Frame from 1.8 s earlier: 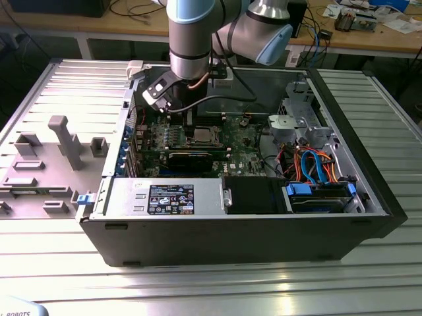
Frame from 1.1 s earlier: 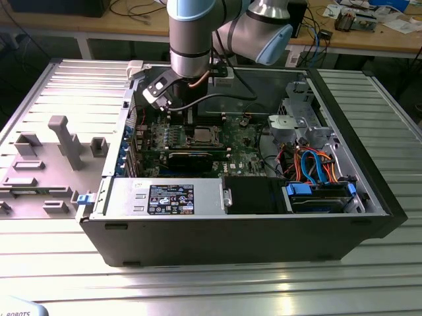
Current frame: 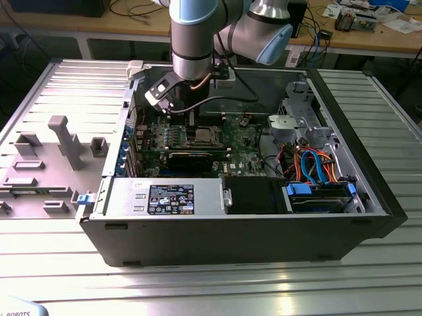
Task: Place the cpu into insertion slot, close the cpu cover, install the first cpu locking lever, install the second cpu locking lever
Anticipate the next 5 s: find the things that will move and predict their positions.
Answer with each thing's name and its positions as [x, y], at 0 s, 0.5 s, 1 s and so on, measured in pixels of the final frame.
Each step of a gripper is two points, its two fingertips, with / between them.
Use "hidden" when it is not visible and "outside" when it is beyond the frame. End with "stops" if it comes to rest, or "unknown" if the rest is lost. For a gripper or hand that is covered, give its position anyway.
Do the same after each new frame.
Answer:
gripper: [191, 135]/[191, 135] [191, 132]/[191, 132] [191, 132]/[191, 132] [193, 132]/[193, 132] [198, 132]/[198, 132] stops

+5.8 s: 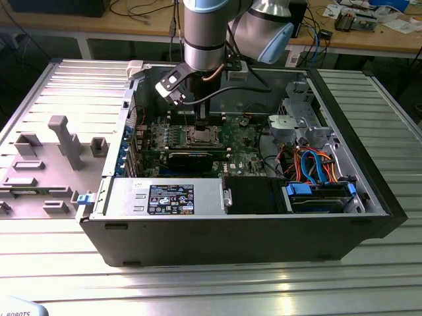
gripper: [200, 129]/[200, 129] [200, 126]/[200, 126] [201, 123]/[201, 123] [201, 118]/[201, 118] [201, 113]/[201, 113] stops

